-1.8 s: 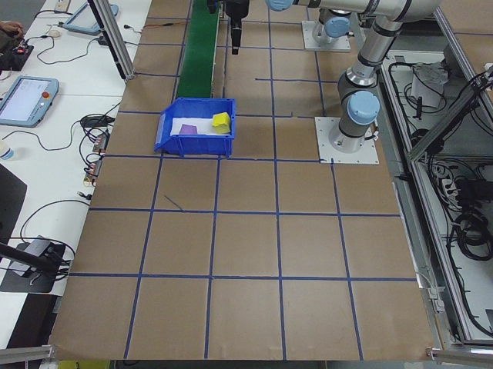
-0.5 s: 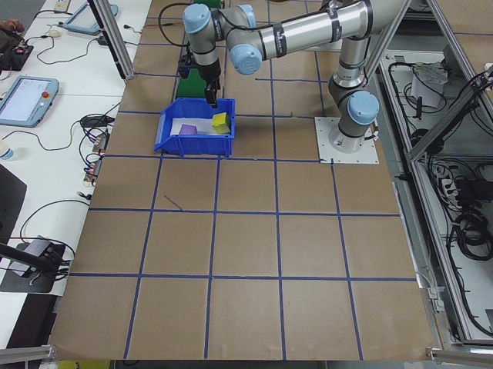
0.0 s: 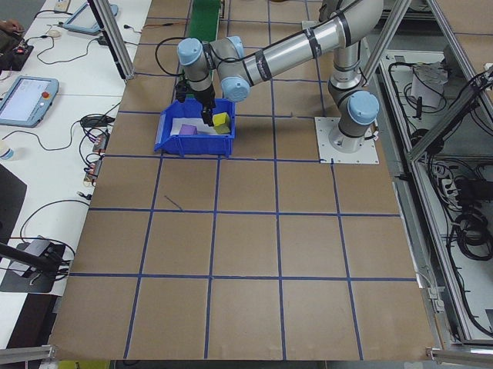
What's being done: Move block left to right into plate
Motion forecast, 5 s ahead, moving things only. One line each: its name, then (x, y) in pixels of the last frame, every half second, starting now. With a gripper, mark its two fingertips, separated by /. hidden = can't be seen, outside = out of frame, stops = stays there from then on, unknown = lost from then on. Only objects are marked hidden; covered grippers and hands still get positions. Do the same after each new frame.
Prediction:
yellow block: (221, 123) (221, 123) (221, 123) (219, 119) (217, 115) (213, 105) (205, 82) (201, 70) (199, 74) stops
right gripper: (210, 127)/(207, 121) (213, 128)/(209, 122) (215, 130)/(211, 123) (214, 126)/(210, 119) (213, 122)/(210, 116) (209, 111)/(207, 105) (202, 86)/(201, 80) (197, 74)/(198, 68) (196, 78)/(197, 72) (194, 83)/(196, 76) (189, 85)/(193, 78)

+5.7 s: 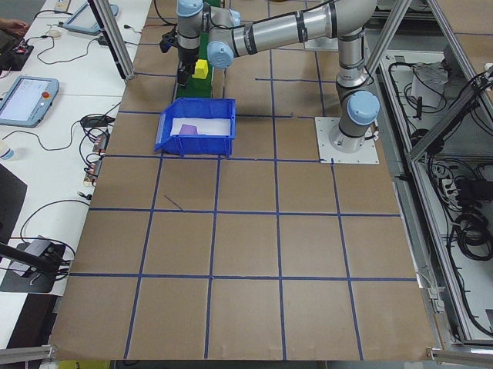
yellow block: (200, 69) hidden hidden hidden (201, 50) (202, 46) (203, 42) (203, 38) hidden hidden hidden
purple block: (188, 131) (188, 131) (188, 131) (188, 131) (188, 131) (188, 131) (188, 130) (187, 129) (189, 118) (193, 100) (197, 82)
right gripper: (181, 87)/(187, 78) (179, 102)/(190, 92) (177, 118)/(192, 106) (177, 129)/(193, 115) (178, 133)/(192, 120) (179, 134)/(190, 122) (180, 133)/(189, 123) (181, 133)/(187, 125) (185, 121)/(189, 114) (190, 103)/(192, 96) (195, 85)/(196, 79)

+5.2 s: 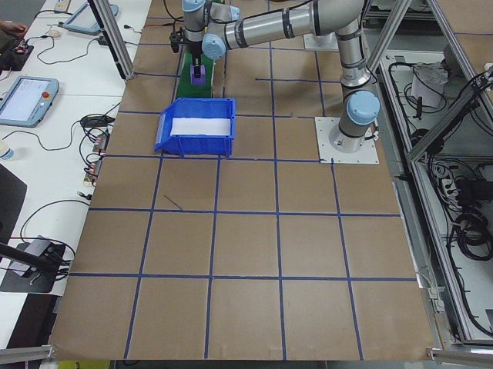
purple block: (198, 75) (196, 76) (195, 78) (194, 79) (194, 79) (195, 75) (195, 71) (196, 66) (196, 62) (197, 57) (198, 53)
right gripper: (197, 78)/(197, 72) (196, 79)/(196, 73) (194, 81)/(194, 75) (193, 81)/(193, 75) (192, 81)/(192, 74) (198, 73)/(198, 66) (209, 64)/(209, 59) (222, 60)/(222, 55) (235, 56)/(235, 51) stops

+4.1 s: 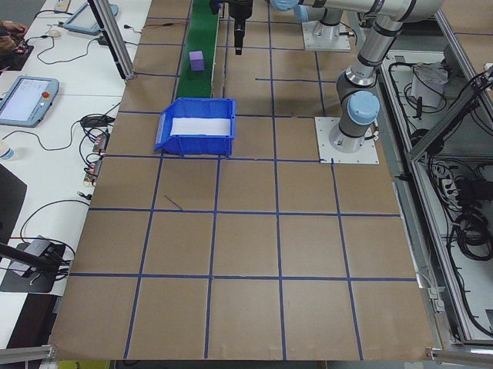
purple block: (196, 61) (197, 57) (198, 52) (199, 48) (199, 44) (200, 40) (201, 35) (201, 31) (202, 28) (202, 24) (203, 21)

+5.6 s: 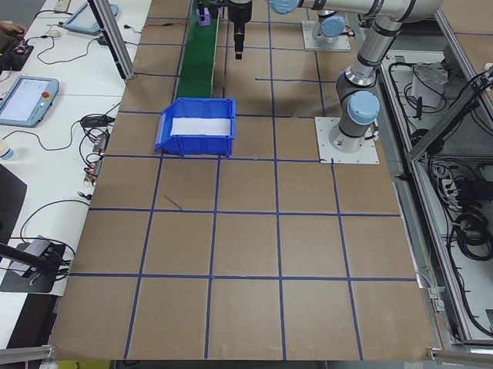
purple block: (203, 17) (204, 8) (205, 4) (205, 2) hidden hidden hidden hidden hidden hidden hidden
left gripper: (203, 20)/(203, 14) (203, 12)/(203, 6) (205, 8)/(205, 3) (206, 5)/(206, 1) outside outside outside outside outside outside outside

